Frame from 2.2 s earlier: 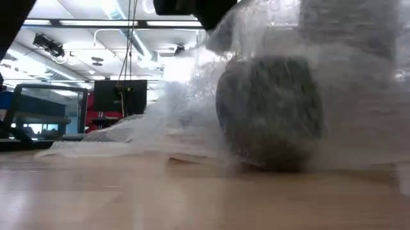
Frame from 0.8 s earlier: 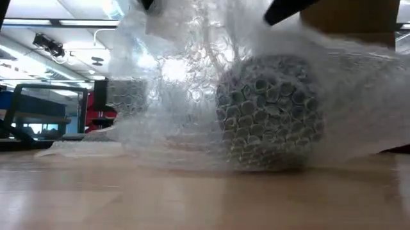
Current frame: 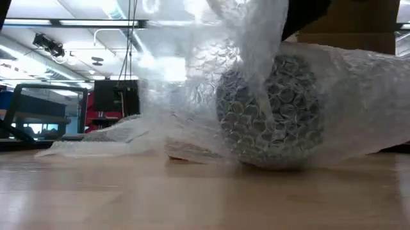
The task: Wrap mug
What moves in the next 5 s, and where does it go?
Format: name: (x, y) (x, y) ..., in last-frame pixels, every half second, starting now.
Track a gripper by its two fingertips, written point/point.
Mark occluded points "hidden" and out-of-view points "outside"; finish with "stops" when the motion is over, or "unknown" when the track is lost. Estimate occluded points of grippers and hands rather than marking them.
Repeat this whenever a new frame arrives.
green ceramic mug: (269, 113) (269, 113) (272, 112) (276, 113) (278, 113) stops
clear bubble wrap sheet: (266, 95) (274, 92) (277, 90) (277, 93) (275, 99) (272, 100) (275, 102) (277, 103) (278, 102) stops
left gripper: (234, 0)/(229, 4) outside outside (255, 24)/(248, 37) (268, 29)/(260, 40) (265, 35)/(258, 44) (269, 35)/(263, 44) (273, 35)/(267, 45) (276, 31)/(269, 42) (278, 20)/(272, 31) (279, 14)/(272, 25)
right gripper: (266, 42)/(261, 31) (256, 32)/(252, 22) (246, 32)/(242, 22) (232, 39)/(227, 28) (218, 47)/(213, 36) (209, 51)/(202, 42) (211, 47)/(206, 37) (213, 52)/(208, 43) (217, 60)/(211, 52) (222, 61)/(216, 54) (228, 59)/(222, 53)

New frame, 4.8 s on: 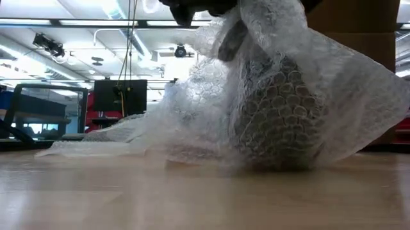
green ceramic mug: (281, 114) (281, 114) (281, 114) (280, 113) (275, 112) (275, 112) (275, 113) (273, 110) (271, 110) (269, 112) (268, 112)
clear bubble wrap sheet: (277, 100) (278, 100) (278, 99) (279, 97) (277, 95) (275, 93) (274, 94) (275, 91) (277, 91) (276, 94) (276, 95)
left gripper: (279, 14)/(272, 26) (279, 13)/(272, 24) (278, 12)/(272, 23) (279, 4)/(272, 15) (275, 0)/(270, 9) (272, 0)/(268, 2) (270, 0)/(266, 4) (253, 0)/(246, 7) (248, 0)/(241, 7) (258, 0)/(254, 4) (265, 4)/(259, 15)
right gripper: (225, 61)/(219, 56) (231, 55)/(226, 50) (247, 62)/(241, 58) (258, 71)/(251, 66) (245, 66)/(238, 61) (244, 61)/(238, 56) (244, 62)/(237, 57) (233, 34)/(226, 28) (224, 28)/(217, 20) (222, 50)/(216, 41) (224, 59)/(218, 49)

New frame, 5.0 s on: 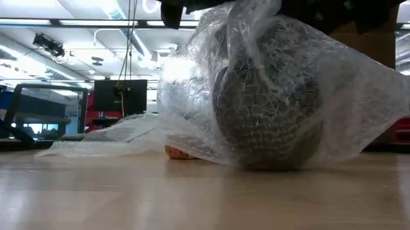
clear bubble wrap sheet: (276, 95) (277, 99) (283, 99) stops
left gripper: (265, 4)/(259, 15) (265, 0)/(261, 10) (275, 0)/(270, 11) (266, 0)/(263, 3) (268, 0)/(264, 4) (270, 0)/(266, 4) (274, 0)/(270, 7) (272, 0)/(267, 9) (271, 0)/(266, 9) (272, 0)/(268, 8) (277, 5)/(270, 15)
right gripper: (224, 59)/(218, 49) (253, 66)/(245, 58) (270, 68)/(262, 63) (270, 76)/(262, 70) (261, 70)/(254, 63) (295, 50)/(286, 36) (257, 65)/(250, 59) (225, 77)/(218, 68) (223, 72)/(216, 63) (252, 70)/(245, 63) (304, 19)/(298, 17)

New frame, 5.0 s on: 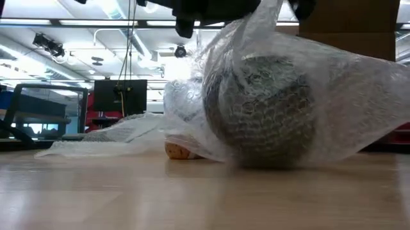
green ceramic mug: (262, 113) (259, 114) (258, 115) (256, 116) (257, 116) (265, 114) (274, 112) (269, 114) (278, 112) stops
clear bubble wrap sheet: (281, 100) (281, 104) (284, 105) (288, 104) (292, 106) (294, 105) (297, 103) (293, 109) (293, 104) stops
left gripper: (277, 5)/(270, 15) (272, 33)/(265, 42) (281, 31)/(275, 40) outside (268, 57)/(260, 68) (230, 29)/(225, 41) (191, 0)/(191, 13) (226, 93)/(221, 105) (233, 49)/(235, 73) (234, 49)/(235, 72) (237, 41)/(237, 63)
right gripper: (304, 19)/(298, 17) (293, 32)/(286, 27) (266, 59)/(259, 52) (269, 70)/(261, 64) (280, 73)/(272, 67) (278, 75)/(270, 68) (277, 76)/(268, 70) (271, 84)/(263, 78) (293, 75)/(284, 73) (266, 35)/(259, 34) (258, 22)/(251, 21)

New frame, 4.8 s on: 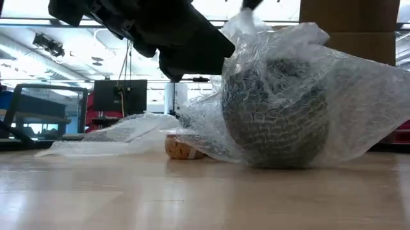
green ceramic mug: (276, 113) (277, 113) (278, 113) (277, 113) (277, 113) (285, 113) (303, 114) (311, 115) (300, 112) (309, 115) (311, 114)
clear bubble wrap sheet: (292, 101) (293, 103) (294, 104) (291, 103) (291, 103) (299, 106) (310, 107) (317, 109) (310, 105) (315, 106) (311, 107)
left gripper: (235, 49)/(235, 72) (240, 30)/(239, 51) (246, 11)/(244, 31) (254, 22)/(251, 43) (246, 10)/(246, 23) (217, 0)/(215, 3) (209, 12)/(215, 31) (208, 19)/(216, 43) (208, 19)/(215, 43) (204, 27)/(212, 49) (187, 21)/(197, 44)
right gripper: (250, 10)/(244, 10) (270, 39)/(262, 39) (289, 68)/(280, 68) (291, 77)/(281, 77) (290, 78)/(281, 78) (300, 80)/(291, 79) (295, 49)/(283, 56) (327, 76)/(314, 78) (320, 86)/(309, 86) (291, 65)/(281, 66) (328, 83)/(314, 84)

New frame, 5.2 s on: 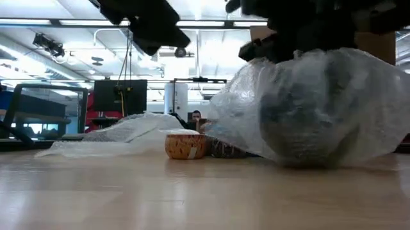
green ceramic mug: (311, 114) (304, 114) (317, 111) (336, 107) (340, 103) (335, 99) (330, 95) (333, 95) (318, 101) (314, 104) (314, 104)
clear bubble wrap sheet: (310, 108) (295, 108) (300, 104) (310, 99) (316, 96) (320, 94) (323, 92) (326, 93) (324, 98) (319, 99) (316, 99)
left gripper: (180, 18)/(190, 42) (173, 23)/(184, 46) (168, 50)/(179, 71) (164, 82)/(173, 102) (178, 88)/(184, 107) (205, 76)/(208, 97) (232, 65)/(231, 86) (232, 28)/(238, 62) (255, 9)/(258, 42) (247, 1)/(251, 32) (230, 0)/(234, 16)
right gripper: (342, 89)/(327, 91) (342, 95)/(290, 92) (328, 85)/(266, 74) (312, 70)/(245, 51) (305, 59)/(238, 42) (304, 50)/(241, 43) (303, 42)/(243, 44) (306, 45)/(251, 36) (323, 63)/(293, 60) (316, 52)/(299, 51) (301, 48)/(258, 43)

